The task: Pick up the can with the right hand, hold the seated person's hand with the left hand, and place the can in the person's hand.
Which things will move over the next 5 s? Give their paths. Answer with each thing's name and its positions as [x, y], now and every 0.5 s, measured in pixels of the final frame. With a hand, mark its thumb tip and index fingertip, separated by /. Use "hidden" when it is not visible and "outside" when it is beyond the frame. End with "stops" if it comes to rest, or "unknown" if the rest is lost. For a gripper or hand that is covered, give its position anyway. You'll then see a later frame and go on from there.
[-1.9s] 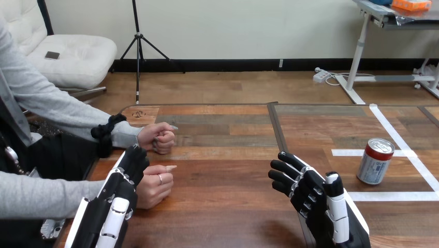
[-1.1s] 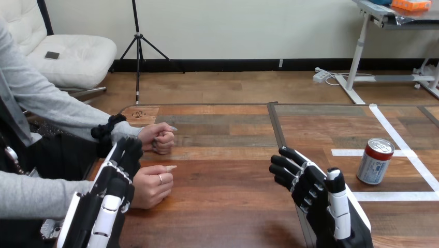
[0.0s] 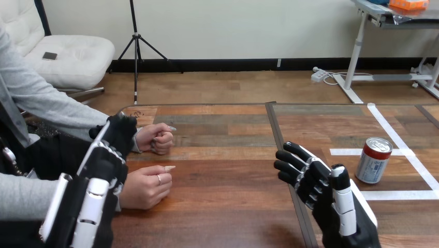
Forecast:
left robot hand: [105, 162]/[122, 116] [101, 162]/[120, 116] [104, 165]/[124, 118] [107, 168]/[128, 119] [107, 170]/[127, 121] [105, 171]/[126, 124] [104, 172]/[124, 125] [102, 174]/[123, 128] [102, 176]/[122, 132] stops
right robot hand: [338, 166]/[285, 145] [348, 160]/[297, 138] [366, 137]/[317, 117] [383, 114]/[336, 96] [398, 96]/[354, 82] [413, 80]/[372, 71] [426, 69]/[389, 66] [434, 63]/[403, 67] [435, 63]/[411, 72] [430, 71]/[413, 82] [425, 80]/[413, 96]

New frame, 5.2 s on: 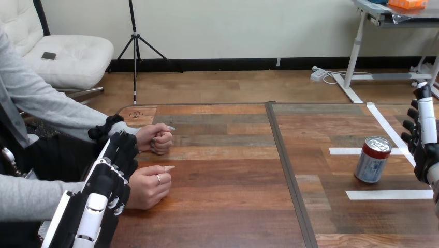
left robot hand: [104, 177]/[123, 134] [104, 178]/[123, 134] [106, 178]/[125, 134] [107, 179]/[127, 134] [107, 179]/[128, 133] [106, 178]/[129, 132] [105, 177]/[130, 131] [105, 177]/[130, 131] [104, 176]/[131, 130] stops
right robot hand: [423, 84]/[413, 102] [416, 86]/[407, 106] [408, 90]/[399, 109] [394, 96]/[388, 119] [381, 102]/[381, 125] [368, 109]/[380, 123] [357, 117]/[379, 122] [351, 128]/[378, 125] [344, 138]/[377, 127] [339, 152]/[375, 132] [338, 157]/[373, 133]

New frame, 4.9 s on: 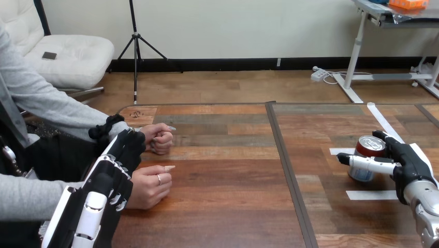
silver can with red band: [366, 158] [366, 158] [366, 159] [367, 162] [367, 164] [366, 164] [364, 163] [361, 157] [356, 149] [349, 136] [340, 122]
left robot hand: [103, 175]/[134, 130] [102, 175]/[133, 130] [101, 176]/[133, 130] [99, 176]/[133, 129] [98, 176]/[134, 128] [96, 174]/[134, 125] [95, 174]/[135, 126] [97, 174]/[138, 127] [98, 174]/[138, 128] [108, 174]/[144, 132] [122, 177]/[142, 131]
right robot hand: [338, 157]/[373, 133] [340, 158]/[371, 134] [344, 160]/[372, 137] [352, 158]/[375, 142] [353, 159]/[377, 144] [352, 158]/[376, 144] [350, 157]/[375, 142] [347, 153]/[371, 137] [342, 146]/[366, 128] [335, 135]/[359, 113] [327, 123]/[350, 98]

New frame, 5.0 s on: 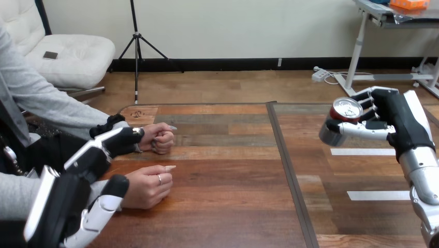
left robot hand: [122, 177]/[142, 131] [138, 199]/[135, 127] [139, 205]/[122, 121] [133, 205]/[113, 127] [124, 207]/[106, 133] [110, 204]/[100, 134] [103, 208]/[99, 141] [103, 209]/[102, 146] [110, 210]/[112, 151] [117, 212]/[121, 156] [122, 214]/[130, 161]

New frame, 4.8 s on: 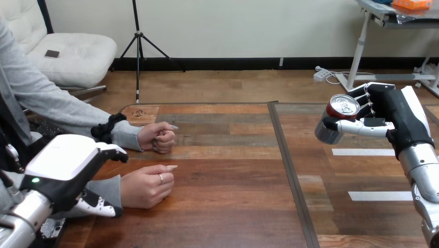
silver can with red band: [337, 119] [337, 118] [338, 118] [339, 116] [340, 115] [340, 113] stops
left robot hand: [121, 213]/[127, 160] [124, 215]/[133, 163] [125, 217]/[138, 167] [121, 218]/[133, 167] [117, 219]/[129, 168] [115, 220]/[124, 169] [114, 220]/[121, 170] [114, 221]/[122, 173] [116, 223]/[124, 175] [118, 225]/[126, 177] [116, 223]/[123, 176]
right robot hand: [323, 121]/[346, 94] [323, 121]/[346, 93] [324, 120]/[347, 92] [325, 118]/[348, 91] [326, 117]/[349, 89] [327, 116]/[349, 88] stops
person's right hand: [176, 166]/[170, 177] [176, 166]/[170, 177] [176, 167]/[170, 177] [176, 167]/[170, 178] [176, 168]/[170, 178] [176, 169]/[170, 179] [176, 169]/[170, 179] [177, 170]/[171, 180] [181, 173]/[175, 182] [185, 176]/[178, 185] [189, 180]/[180, 188]

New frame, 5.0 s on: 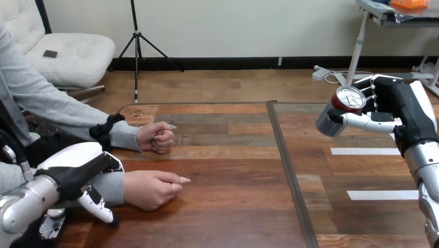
left robot hand: [116, 223]/[123, 176] [113, 222]/[119, 174] [115, 220]/[121, 172] [116, 217]/[123, 169] [117, 211]/[125, 165] [119, 206]/[127, 161] [123, 205]/[129, 160] [126, 207]/[130, 162] stops
person's right hand: [189, 180]/[180, 188] [190, 182]/[182, 190] [190, 181]/[182, 190] [191, 180]/[183, 190] [191, 179]/[185, 190] [192, 177]/[187, 189] [195, 177]/[190, 189] [197, 178]/[194, 190] [199, 177]/[197, 189] [200, 176]/[200, 188] [199, 173]/[199, 185]

